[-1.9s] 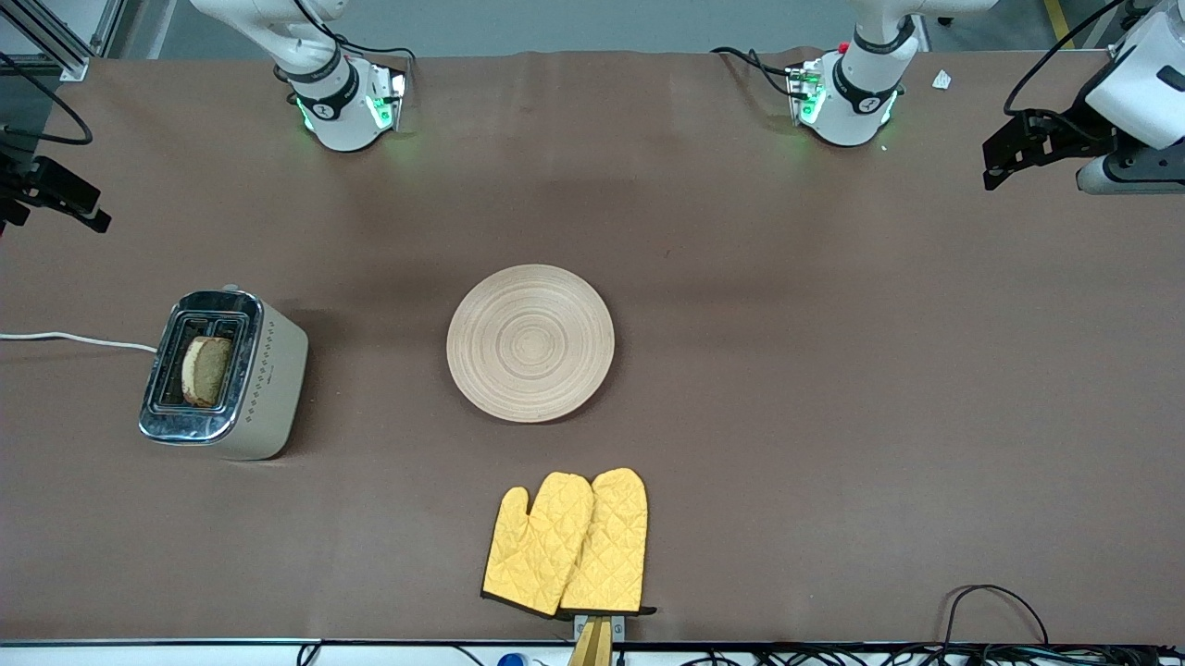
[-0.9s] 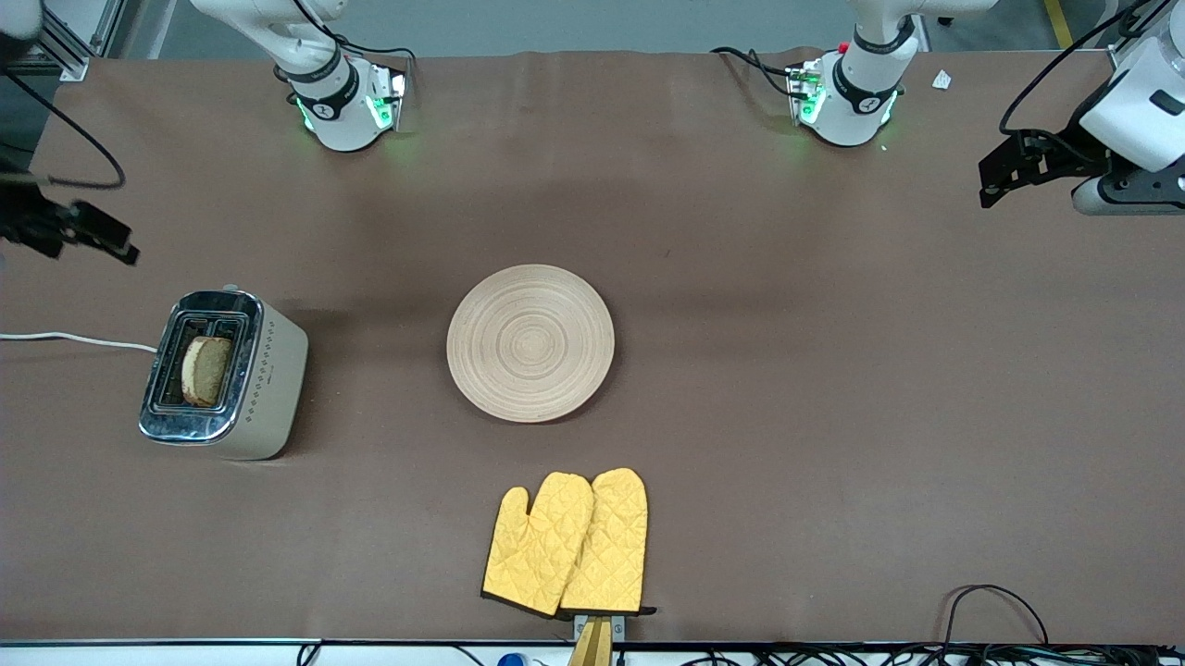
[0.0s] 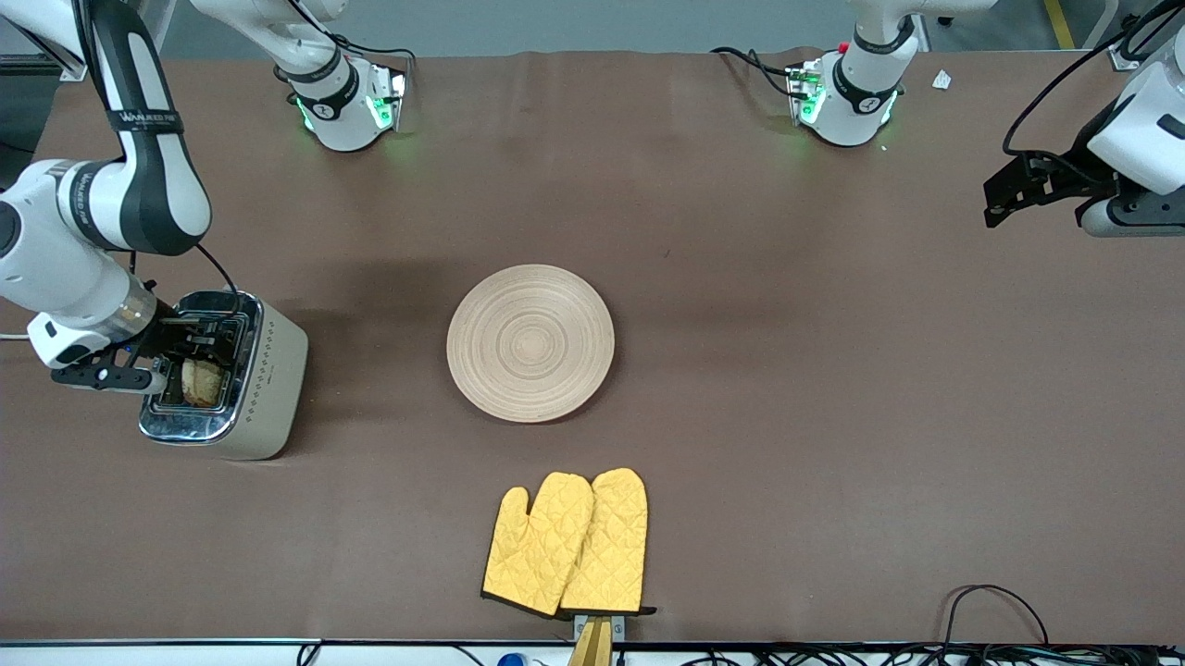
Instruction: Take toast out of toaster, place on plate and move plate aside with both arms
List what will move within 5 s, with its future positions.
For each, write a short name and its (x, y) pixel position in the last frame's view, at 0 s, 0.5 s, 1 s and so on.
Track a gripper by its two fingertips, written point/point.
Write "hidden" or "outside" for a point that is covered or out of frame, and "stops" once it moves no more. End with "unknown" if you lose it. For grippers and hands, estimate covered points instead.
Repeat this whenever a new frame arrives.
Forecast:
slice of toast: (207, 372) (202, 372) (224, 357) (338, 336) (425, 330) (480, 330) (535, 331) (528, 338) (501, 337) stops
robot's left gripper: (991, 221)/(1074, 220) (970, 238)/(1046, 239) (965, 251)/(1039, 252) (960, 253)/(1033, 254) (960, 253)/(1033, 254) (957, 253)/(1030, 255) (957, 251)/(1029, 253) (958, 250)/(1031, 251) (933, 252)/(1000, 256) (889, 286)/(943, 291) (859, 310)/(898, 318)
robot's right gripper: (185, 362)/(228, 365) (194, 366)/(202, 367) (194, 350)/(202, 350) (311, 323)/(317, 323) (470, 315)/(475, 315) (507, 310)/(512, 311) (533, 318)/(537, 318) (512, 332)/(516, 332) (471, 332)/(476, 332) (443, 325)/(476, 327) (348, 340)/(394, 345)

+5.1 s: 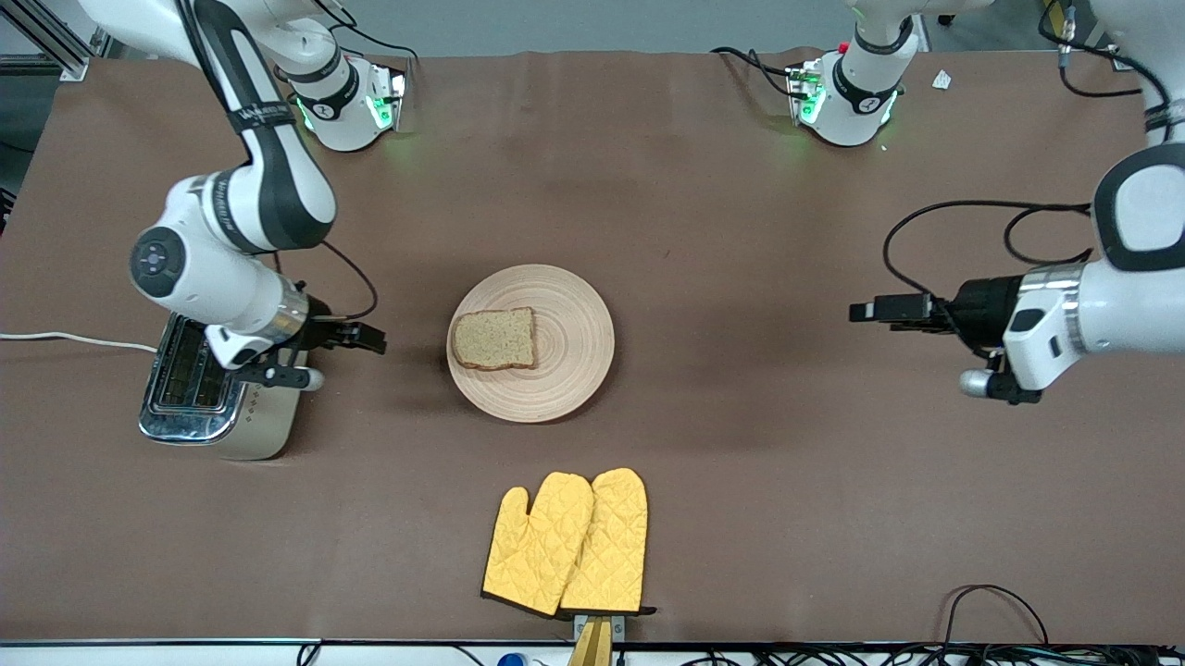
slice of toast: (494, 339) (494, 339) (494, 339) (494, 339) (494, 339) (494, 338) (493, 336) (493, 336) (497, 357) (502, 377) (567, 411)
round wooden plate: (531, 342) (531, 342) (531, 342) (531, 342) (531, 342) (531, 342) (529, 341) (528, 342) (534, 361) (540, 381) (610, 413)
robot's left gripper: (850, 314)/(888, 323) (757, 336)/(781, 353) (683, 341)/(701, 355) (645, 338)/(656, 352) (621, 334)/(632, 345) (610, 338)/(621, 347) (596, 342)/(603, 348) (600, 346)/(602, 347) (601, 355)/(604, 357) (618, 376)/(620, 378) (695, 405)/(696, 406)
robot's right gripper: (332, 344)/(380, 348) (218, 332)/(276, 339) (128, 277)/(193, 287) (51, 250)/(125, 264) (62, 251)/(137, 264) (68, 248)/(140, 260) (59, 238)/(131, 249) stops

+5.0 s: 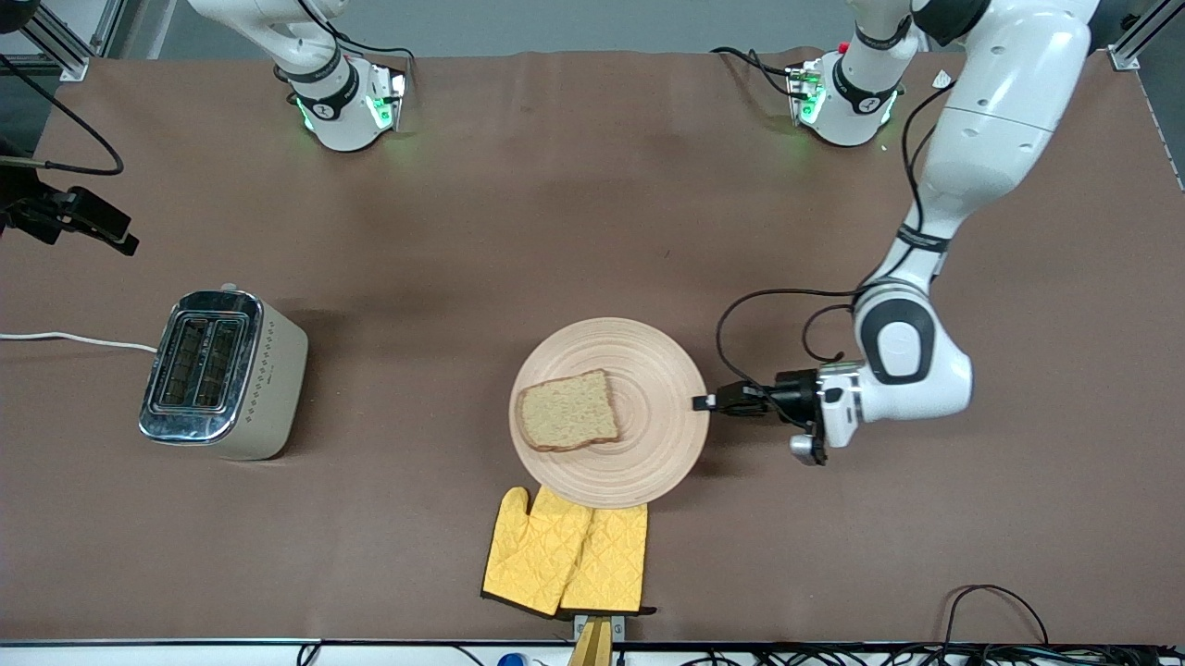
slice of toast: (567, 411) (655, 412) (709, 392) (758, 374) (791, 352) (822, 346) (835, 359) stops
round wooden plate: (609, 413) (698, 414) (751, 394) (800, 376) (831, 356) (861, 350) (872, 361) stops
robot's left gripper: (694, 405)/(696, 406) (782, 408)/(783, 409) (829, 395)/(830, 396) (885, 376)/(885, 378) (913, 356)/(913, 357) (937, 350)/(937, 352) (948, 361)/(948, 363) (987, 383)/(991, 391) (994, 387)/(1020, 390) (963, 343)/(1025, 341) (1007, 279)/(1094, 279)

